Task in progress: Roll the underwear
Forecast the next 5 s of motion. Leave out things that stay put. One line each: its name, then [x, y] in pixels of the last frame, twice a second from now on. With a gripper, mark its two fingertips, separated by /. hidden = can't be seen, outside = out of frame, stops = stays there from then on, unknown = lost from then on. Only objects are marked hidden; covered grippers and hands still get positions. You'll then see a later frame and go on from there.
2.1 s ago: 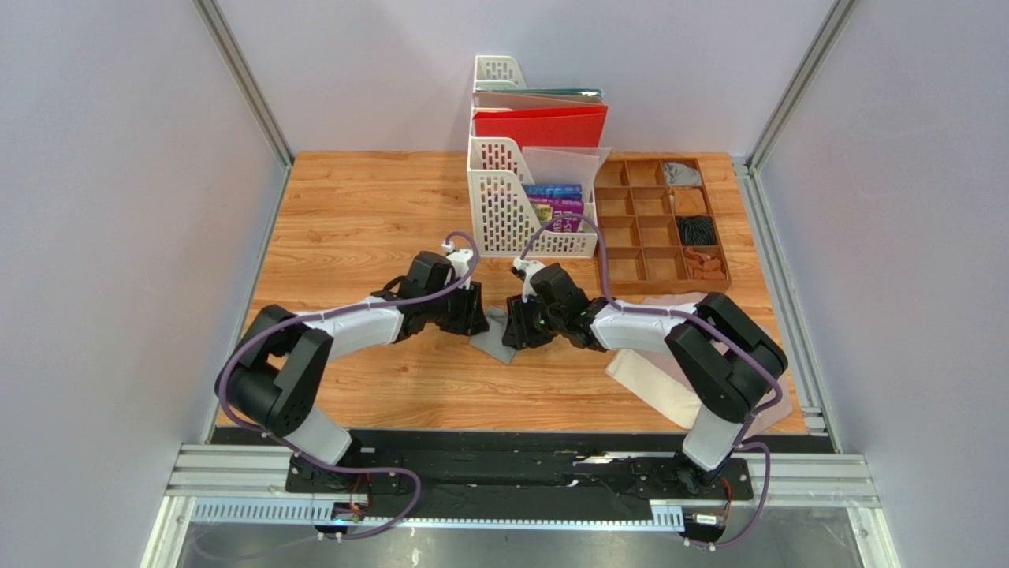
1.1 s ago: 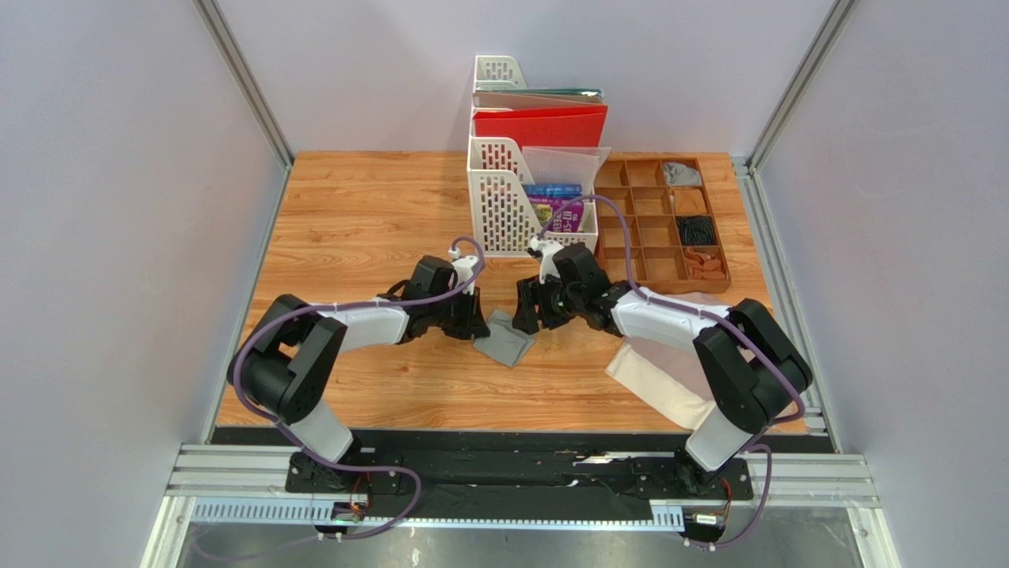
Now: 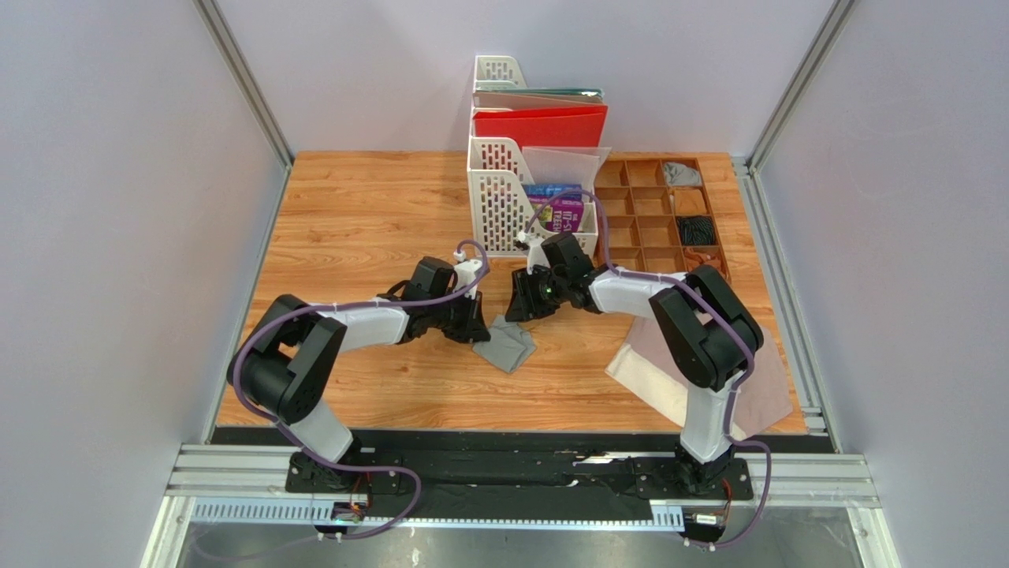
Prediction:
robot's right gripper: [508, 318]/[517, 315] [510, 322]/[510, 322] [504, 317]/[505, 317] [513, 320]/[513, 320] [513, 326]/[527, 323] [510, 329]/[522, 327] [516, 330]/[516, 330] [508, 331]/[508, 331] [502, 342]/[511, 339] [507, 339]/[519, 333] [500, 356]/[514, 345]

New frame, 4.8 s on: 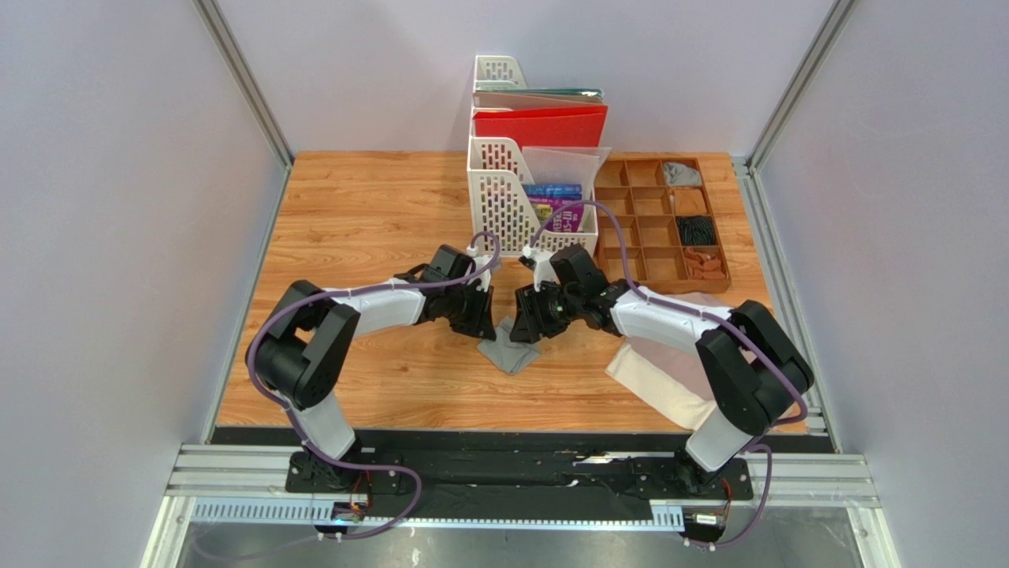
robot's left gripper: [495, 338]/[495, 338] [495, 339]/[495, 339] [495, 340]/[495, 340] [495, 340]/[495, 340] [486, 338]/[498, 340] [464, 335]/[480, 335] [472, 348]/[487, 344] [478, 351]/[489, 349] stops
robot's right gripper: [511, 339]/[525, 332] [494, 374]/[507, 361] [500, 378]/[513, 363] [504, 371]/[510, 366] [501, 372]/[501, 372] [499, 372]/[500, 372] [497, 374]/[497, 374] [495, 376]/[495, 376] [493, 370]/[516, 360] [517, 345]/[544, 340] [500, 350]/[525, 347]

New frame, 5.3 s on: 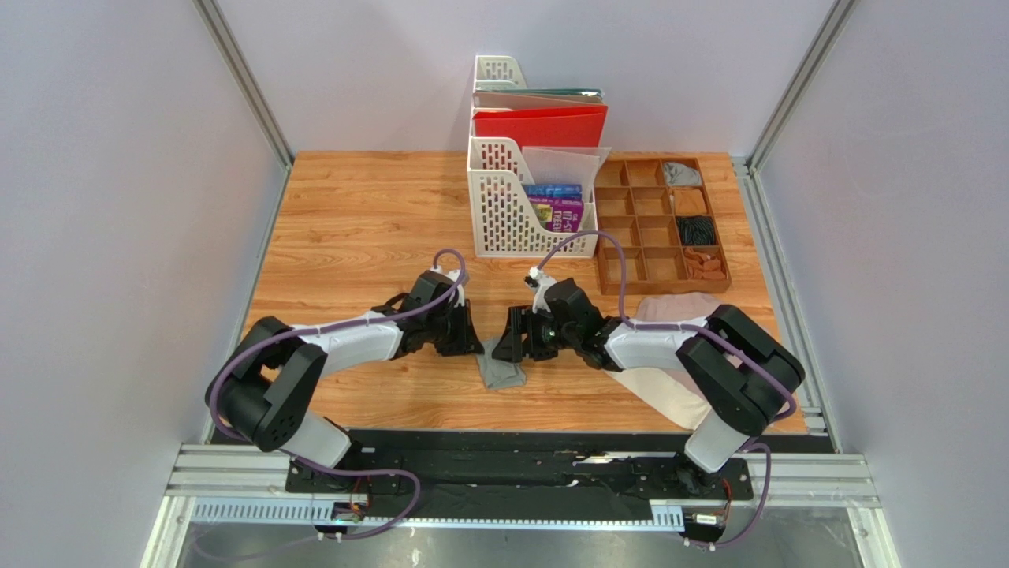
grey underwear: [501, 363] [500, 364] [501, 362] [523, 338] [588, 292] [646, 264] [658, 263] [665, 263] [667, 264] [673, 264] [676, 263]
robot's left gripper: [483, 350]/[483, 350] [483, 351]/[483, 351] [486, 349]/[486, 349] [457, 325]/[476, 322] [449, 302]/[469, 301] [430, 284]/[450, 288] [426, 284]/[447, 287] stops
robot's right gripper: [493, 355]/[515, 351] [497, 358]/[511, 355] [503, 355]/[504, 355] [523, 329]/[524, 329] [588, 290]/[589, 290] [654, 256]/[654, 256] [671, 247]/[671, 247] [675, 263]/[675, 263] [668, 264]/[669, 264] [673, 263]/[686, 263] [669, 253]/[695, 253]

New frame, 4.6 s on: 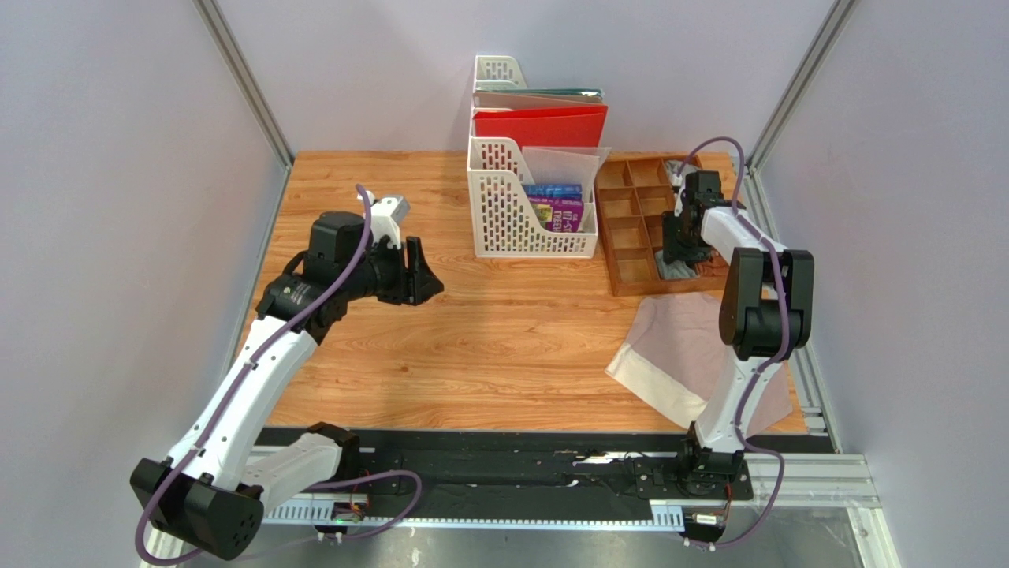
pink underwear with cream waistband: [698, 364] [698, 364] [698, 364] [698, 364] [698, 364] [698, 364] [698, 364] [680, 364] [623, 362] [557, 353] [531, 339]
robot's left gripper: [422, 282]/[442, 285] [422, 282]/[442, 285] [404, 284]/[426, 285] [434, 297]/[457, 302] [566, 339]/[584, 347] [603, 351]/[619, 358] [615, 356]/[623, 360] [620, 361]/[620, 361] [547, 344]/[547, 344] [478, 323]/[478, 323] [458, 300]/[458, 300]
robot's right gripper: [671, 262]/[688, 262] [672, 249]/[698, 250] [681, 242]/[709, 247] [628, 303]/[654, 308] [656, 302]/[682, 313] [661, 300]/[687, 311] [661, 299]/[686, 311] [658, 299]/[683, 311] [633, 315]/[656, 324] [602, 323]/[625, 328] [570, 343]/[592, 343]

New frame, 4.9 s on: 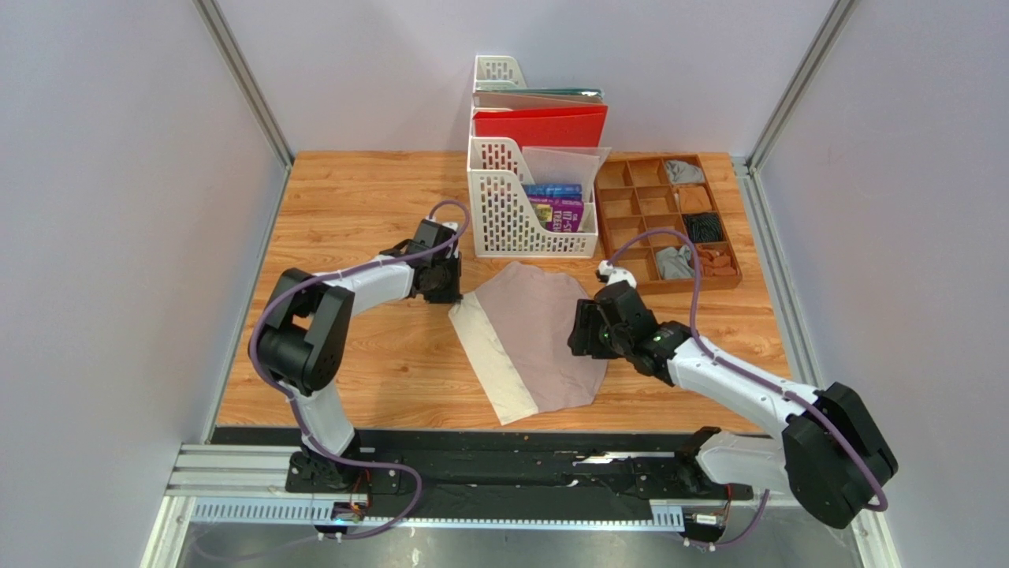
robot's left gripper: [458, 300]/[458, 300] [452, 300]/[452, 300] [458, 292]/[458, 292] [475, 294]/[475, 294] [477, 298]/[477, 298] [478, 296]/[478, 296] [485, 272]/[485, 272] [484, 273]/[484, 273] [476, 278]/[476, 278] [477, 270]/[477, 270] [479, 267]/[479, 267]
robot's right gripper: [570, 343]/[592, 343] [533, 378]/[547, 375] [519, 387]/[530, 384] [509, 378]/[519, 376] [511, 373]/[525, 370] [525, 388]/[537, 385] [530, 395]/[543, 392] [534, 385]/[547, 382] [486, 349]/[498, 346] [477, 335]/[489, 333] [490, 339]/[509, 332]

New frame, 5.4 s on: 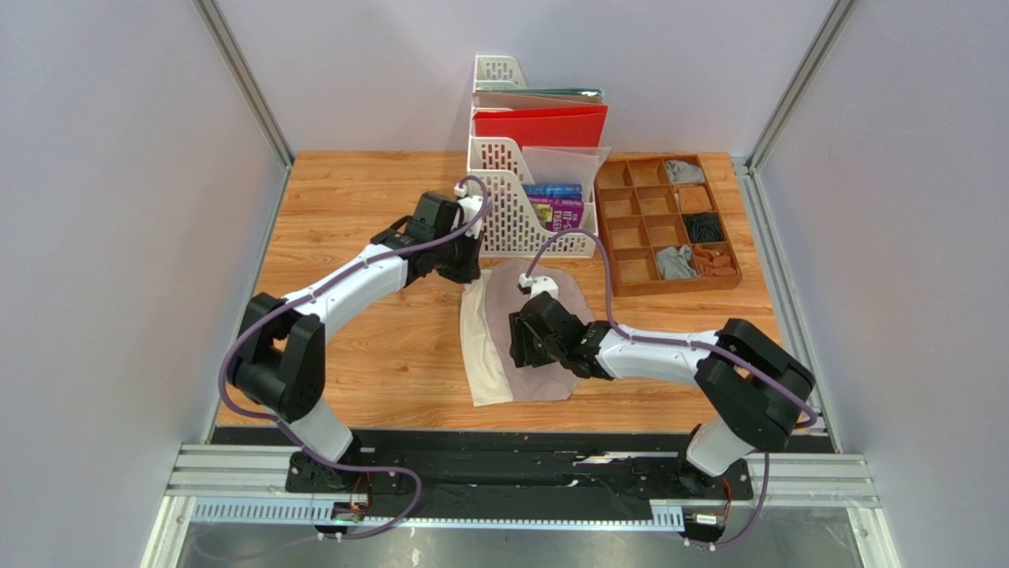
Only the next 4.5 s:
pink underwear with cream waistband: [525, 334] [520, 331] [523, 341] [524, 344] [525, 348] [524, 351] [520, 355] stops
robot's left gripper: [479, 275]/[479, 275] [484, 296]/[484, 296] [483, 323]/[483, 323] [498, 343]/[498, 343] [495, 380]/[495, 380] [499, 398]/[499, 398] [497, 401]/[497, 401] [509, 408]/[509, 408] [510, 401]/[525, 413] [475, 328]/[497, 335]
robot's right gripper: [513, 352]/[531, 348] [508, 344]/[526, 342] [528, 347]/[548, 344] [546, 368]/[561, 366] [535, 361]/[550, 360] [534, 360]/[549, 360] [530, 357]/[545, 357] [528, 356]/[544, 356] [543, 354]/[563, 353] [549, 349]/[568, 348]

